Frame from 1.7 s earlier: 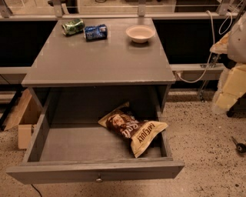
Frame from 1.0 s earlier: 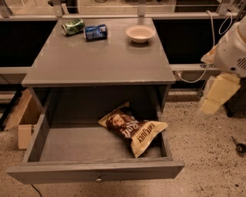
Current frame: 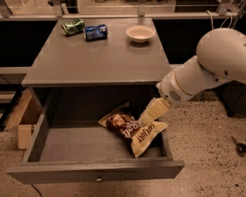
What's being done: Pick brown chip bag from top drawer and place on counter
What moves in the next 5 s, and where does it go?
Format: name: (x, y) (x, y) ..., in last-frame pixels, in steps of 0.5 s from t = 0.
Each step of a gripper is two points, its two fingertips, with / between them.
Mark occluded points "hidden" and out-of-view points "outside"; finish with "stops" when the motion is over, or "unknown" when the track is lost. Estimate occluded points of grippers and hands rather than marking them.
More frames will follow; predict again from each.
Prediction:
brown chip bag: (132, 129) (132, 129) (132, 129) (132, 129) (132, 129) (132, 129) (132, 129) (133, 129) (134, 128) (138, 124) (148, 116)
robot gripper: (141, 124)/(156, 86) (134, 128)/(149, 93) (128, 133)/(141, 100) (122, 137)/(134, 106) (120, 139)/(132, 108) (118, 140)/(130, 111) (119, 138)/(128, 114) (123, 133)/(129, 119) (128, 126)/(133, 118) (135, 120)/(141, 112) (149, 113)/(155, 105)

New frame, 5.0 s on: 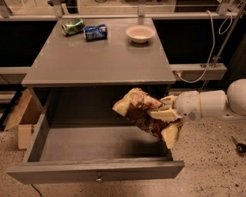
brown chip bag: (148, 116) (140, 99) (133, 81) (127, 68) (123, 65) (106, 52) (88, 45) (83, 44) (85, 44) (87, 46) (87, 48)
robot gripper: (149, 113)/(155, 105) (142, 96)/(148, 87) (134, 79)/(141, 68) (129, 66)/(135, 55) (126, 63)/(133, 52) (108, 50)/(115, 39) (87, 42)/(93, 31) (82, 41)/(88, 30) (82, 41)/(88, 31) (84, 43)/(89, 33) (84, 47)/(90, 31)

